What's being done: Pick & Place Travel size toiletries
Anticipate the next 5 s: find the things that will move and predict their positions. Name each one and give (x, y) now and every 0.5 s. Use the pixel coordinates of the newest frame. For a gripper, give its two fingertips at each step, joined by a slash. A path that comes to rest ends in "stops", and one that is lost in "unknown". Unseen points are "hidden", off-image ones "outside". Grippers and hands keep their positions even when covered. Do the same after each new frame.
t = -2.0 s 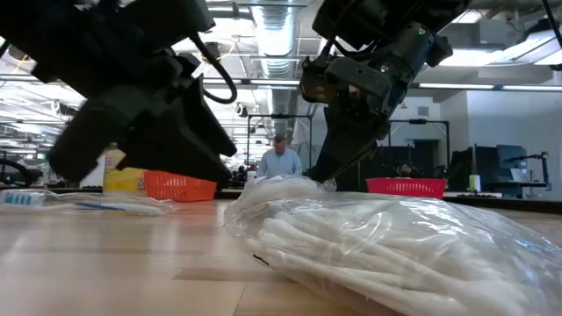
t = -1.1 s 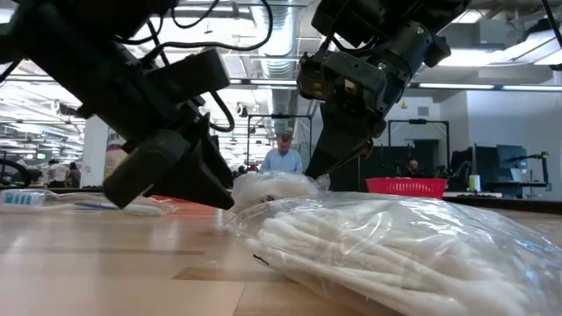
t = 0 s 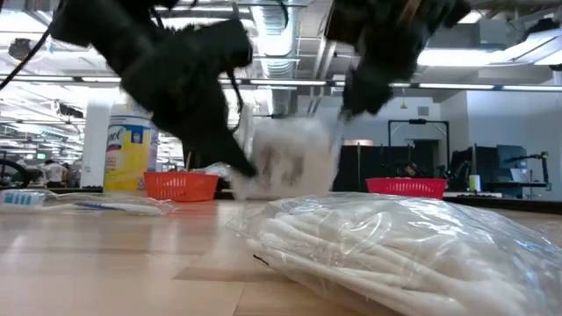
white vanity pack in clear plastic: (286, 158) (293, 124) (294, 140) (295, 153) (308, 147) (341, 87) (371, 27) hidden hidden hidden hidden
robot's left gripper: (255, 177)/(255, 177) (265, 143)/(265, 143) (271, 148)/(271, 148) (267, 146)/(267, 146) (261, 144)/(262, 139) (243, 134)/(245, 120) (287, 81)/(296, 71) outside outside outside outside
robot's right gripper: (345, 110)/(341, 119) (309, 67)/(305, 88) (276, 121)/(281, 132) (294, 142)/(295, 145) (306, 140)/(306, 140) (357, 59)/(357, 59) (388, 39)/(388, 39) outside outside outside outside

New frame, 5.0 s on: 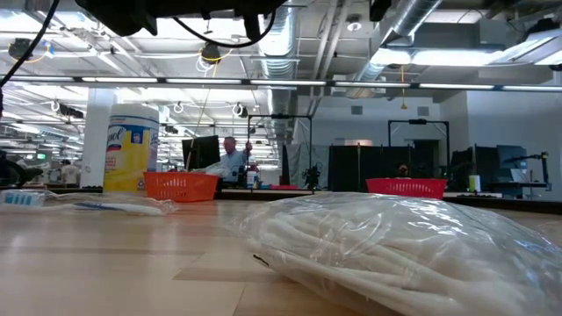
white vanity pack in clear plastic: hidden hidden (341, 11) (347, 30) (347, 43) (347, 48) (347, 47) (349, 49) (351, 57) (354, 63) (352, 71)
robot's left gripper: outside (326, 11)/(326, 10) (328, 13)/(328, 11) (343, 49)/(343, 47) (343, 53)/(344, 51) (344, 60)/(344, 59) (344, 59)/(344, 58) (344, 58)/(344, 56) (344, 59)/(345, 54) (340, 70)/(344, 60) (331, 87)/(346, 59)
robot's right gripper: outside outside outside outside/(364, 24) (375, 6)/(362, 35) (375, 12)/(362, 40) (369, 15)/(362, 32) (365, 24)/(363, 29) (359, 40)/(359, 40) (367, 50)/(367, 50) (368, 53)/(368, 53)

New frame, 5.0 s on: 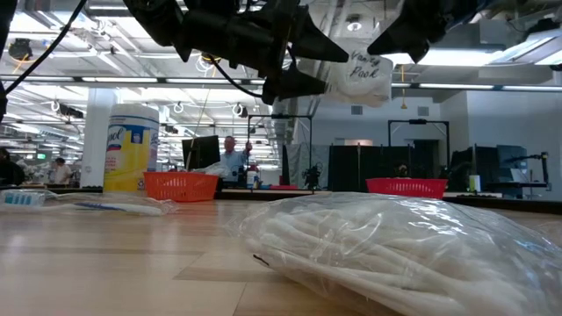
white vanity pack in clear plastic: (352, 71) (389, 99) (392, 119) (395, 138) (398, 158) (400, 170) (398, 170) (394, 174) (393, 175) (393, 179) (393, 182)
robot's right gripper: (368, 53)/(368, 53) (392, 83)/(392, 83) (401, 93)/(401, 93) (392, 119)/(392, 119) (394, 138)/(394, 138) (394, 156)/(394, 156) (396, 151)/(398, 152) (393, 145)/(399, 148) (394, 133)/(394, 133) (397, 175)/(397, 175) (393, 162)/(393, 162)

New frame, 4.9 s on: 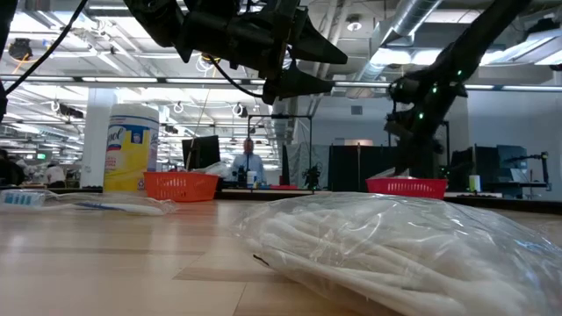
wrapped blue and white toothbrush: (85, 204) (85, 204) (85, 204) (85, 204) (85, 204) (85, 204) (85, 204) (85, 204) (85, 204) (86, 204) (96, 197)
robot's left gripper: (331, 86)/(345, 61) (331, 86)/(345, 61) (331, 86)/(345, 61) (333, 87)/(345, 60) (334, 80)/(345, 50) (339, 27)/outside (236, 153)/(230, 140) (151, 137)/(139, 128) (103, 181)/(88, 184) (92, 203)/(74, 211) (85, 215)/(82, 216)
robot's right gripper: (395, 170)/(395, 170) (383, 82)/(383, 82) (380, 8)/(380, 8) outside outside outside outside outside stops

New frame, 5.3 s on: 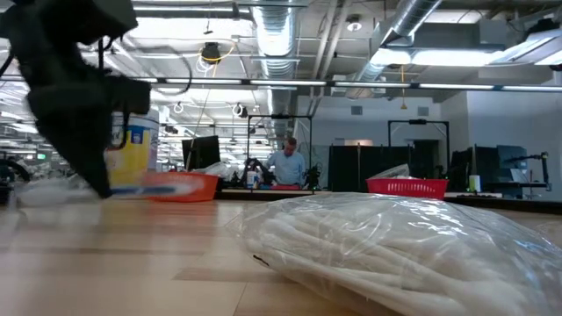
wrapped blue and white toothbrush: (107, 190) (157, 149) (182, 133) (188, 136) (192, 148) (194, 161) (194, 161) (190, 163) (187, 165) (183, 168) (178, 170)
robot's left gripper: (107, 199)/(107, 199) (184, 135)/(184, 135) (196, 132)/(197, 131) (191, 128)/(192, 128) (194, 158)/(195, 158) (197, 159)/(198, 159) (194, 158)/(195, 158) (192, 159)/(193, 159) (184, 162)/(185, 162) (174, 169)/(175, 169) (172, 172)/(174, 172)

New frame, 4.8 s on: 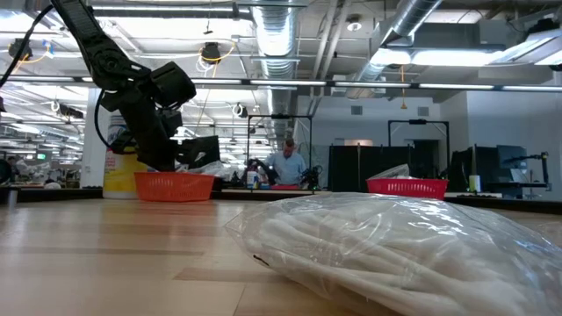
robot's left gripper: (171, 171)/(173, 171) (172, 172)/(175, 172) (172, 172)/(175, 172) (168, 171)/(179, 173) (169, 170)/(181, 172) (167, 170)/(183, 173) (177, 147)/(193, 146) (191, 138)/(204, 137) (204, 142)/(212, 140) (190, 158)/(191, 158) (175, 169)/(175, 169)

